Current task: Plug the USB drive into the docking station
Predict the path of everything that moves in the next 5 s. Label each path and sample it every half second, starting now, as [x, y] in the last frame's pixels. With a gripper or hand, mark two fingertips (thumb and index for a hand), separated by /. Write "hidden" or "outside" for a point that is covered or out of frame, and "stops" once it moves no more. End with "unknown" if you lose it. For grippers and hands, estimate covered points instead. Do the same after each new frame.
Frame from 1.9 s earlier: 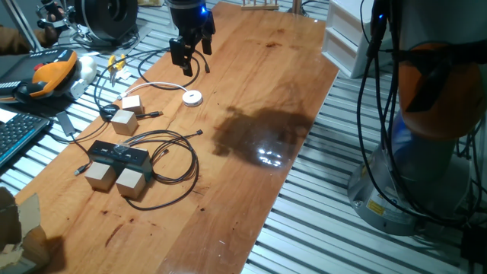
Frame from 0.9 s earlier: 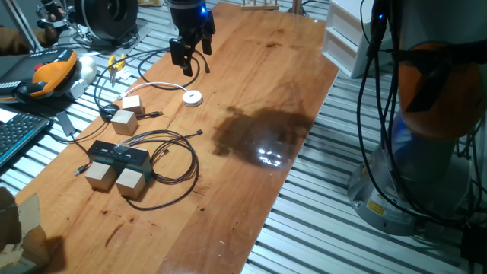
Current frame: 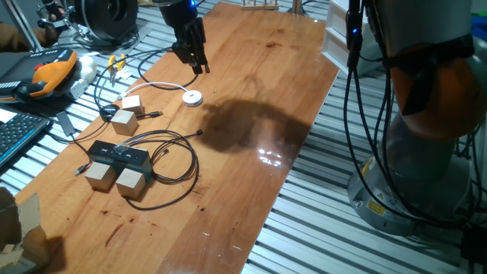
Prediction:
black USB cable: [150, 74] [150, 74] [150, 74] [150, 74] [149, 73] [144, 71] [136, 70] stops
human hand on the right: outside outside outside [29, 90]/[35, 95] [101, 106]/[103, 111] [89, 93]/[93, 96] [69, 80]/[72, 84] [58, 76]/[64, 78] [59, 91]/[64, 91] [56, 90]/[61, 92] [64, 87]/[67, 90]

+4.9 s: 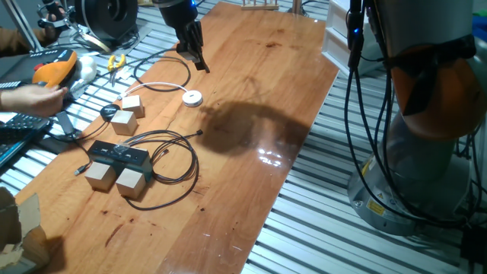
human hand on the right: [65, 89]/[66, 93] [62, 78]/[69, 79] [58, 67]/[72, 65] [58, 77]/[67, 79] [61, 90]/[66, 98] [69, 104]/[74, 116] [74, 119]/[78, 130] [83, 126]/[87, 133] [97, 106]/[102, 112] [80, 88]/[86, 94] [58, 81]/[65, 87]

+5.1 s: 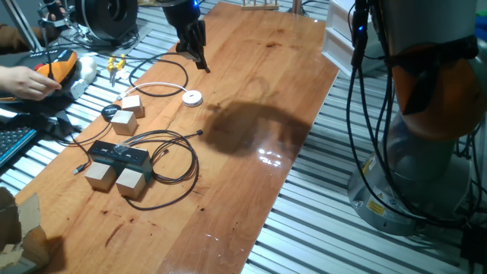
black USB cable: [129, 66] [135, 67] [140, 65] [142, 65] [145, 66] [145, 66] [143, 65] [142, 65] stops
human hand on the right: [53, 81]/[61, 87] [76, 88]/[84, 92] [117, 90]/[126, 93] [126, 90]/[134, 93] [142, 93]/[151, 96] [143, 93]/[152, 96] [139, 91]/[148, 94] [135, 89]/[144, 92] [135, 89]/[144, 92] [134, 84]/[142, 88] [132, 81]/[141, 84]
human hand on the left: [52, 14]/[61, 11] [52, 13]/[61, 9] [46, 9]/[55, 5] [43, 4]/[52, 2] outside outside outside outside outside outside outside
gripper: [201, 67]/[201, 67] [201, 67]/[201, 67] [201, 67]/[201, 67] [201, 67]/[201, 67] [201, 67]/[201, 67] [200, 69]/[202, 66] [198, 70]/[202, 64] [199, 69]/[202, 66] [200, 68]/[201, 67] [199, 69]/[201, 67] [188, 66]/[194, 61]

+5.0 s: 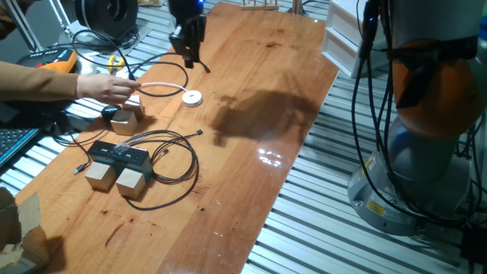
black USB cable: [141, 62] [143, 61] [146, 60] [148, 60] [149, 60] [149, 60] [149, 60] [149, 60] [149, 59] [150, 63] [152, 68]
human hand on the right: [132, 81]/[141, 84] [138, 83]/[146, 86] [143, 86]/[151, 89] [150, 87]/[158, 89] [153, 87]/[161, 89] [153, 87]/[161, 88] [153, 87]/[161, 88] [153, 87]/[161, 88] outside outside outside
gripper: [188, 66]/[194, 61] [164, 69]/[170, 63] [153, 77]/[159, 72] [153, 82]/[159, 76] [153, 83]/[158, 77] [153, 84]/[158, 78] [154, 82]/[157, 78] [155, 81]/[156, 79] [155, 78]/[157, 76] [157, 92]/[160, 90] [160, 106]/[163, 103]

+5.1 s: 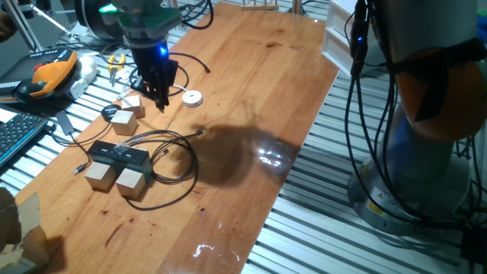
black USB cable: [152, 68] [152, 68] [151, 68] [151, 68] [148, 72] [144, 77] [143, 81] [143, 83] stops
gripper: [160, 106]/[163, 103] [160, 105]/[162, 103] [160, 105]/[162, 103] [160, 105]/[162, 103] [141, 109]/[143, 107] [128, 124]/[131, 122] [120, 136]/[122, 134] [122, 143]/[124, 140] [124, 147]/[126, 144] stops

